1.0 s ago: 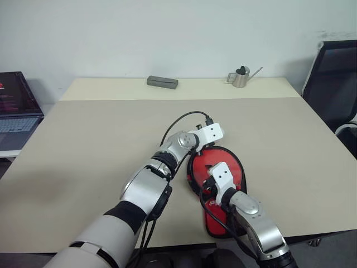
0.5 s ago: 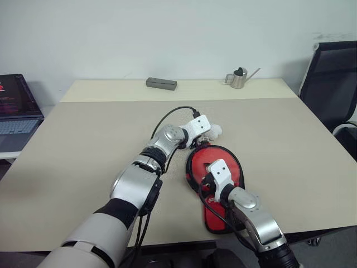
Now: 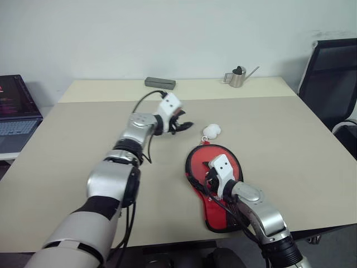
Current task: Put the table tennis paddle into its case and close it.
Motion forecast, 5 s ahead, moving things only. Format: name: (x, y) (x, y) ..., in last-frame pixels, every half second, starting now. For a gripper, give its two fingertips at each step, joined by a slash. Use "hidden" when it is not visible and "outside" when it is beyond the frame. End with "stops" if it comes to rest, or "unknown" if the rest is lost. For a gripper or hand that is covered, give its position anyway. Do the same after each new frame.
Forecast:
red and black paddle case: (218, 187) (223, 188) (223, 188) (224, 188) stops
white zipper charm: (212, 131) (217, 130) (217, 130) (218, 130) (218, 130) (219, 130) (219, 130) (218, 130) (217, 129) (218, 128) (229, 136)
left gripper: (185, 112)/(194, 123) (165, 127)/(171, 137) (182, 133)/(188, 146) (206, 146)/(211, 162) (220, 156)/(224, 173) (223, 163)/(227, 180) (224, 167)/(229, 183) (224, 168)/(229, 184) (224, 169)/(228, 185) stops
right gripper: (202, 163)/(187, 176) (214, 160)/(198, 173) (239, 143)/(226, 158) (256, 137)/(244, 154) (251, 129)/(238, 144) (240, 115)/(226, 127) (225, 115)/(214, 126) (217, 120)/(212, 130) (216, 124)/(212, 132) (215, 128)/(213, 133) (228, 135)/(225, 140)

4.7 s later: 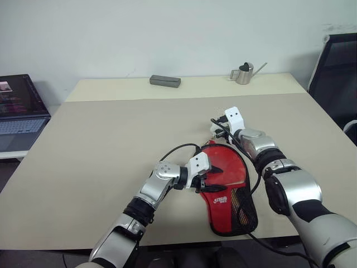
red and black paddle case: (226, 188) (228, 188) (229, 189) (231, 190) (235, 191) (238, 193) (239, 194) (239, 194) (239, 194) (238, 194) (236, 192)
white zipper charm: (219, 128) (236, 140) (254, 152) (269, 168) (278, 192) (287, 219) (290, 241) (292, 242) (291, 238) (275, 249) (265, 254)
left gripper: (223, 171)/(228, 188) (225, 171)/(229, 188) (227, 172)/(231, 188) (229, 173)/(233, 189) (232, 175)/(236, 192) (235, 177)/(238, 193) (237, 178)/(239, 194) (237, 178)/(239, 195) (237, 178)/(239, 195) (236, 177)/(239, 194) (233, 174)/(237, 190)
right gripper: (216, 128)/(214, 132) (236, 140)/(233, 144) (255, 152)/(252, 156) (271, 168)/(268, 172) (281, 190)/(278, 197) (290, 217)/(288, 226) (296, 239)/(294, 250) (297, 236)/(294, 252) (297, 226)/(293, 249) (288, 202)/(283, 226) (262, 162)/(252, 178)

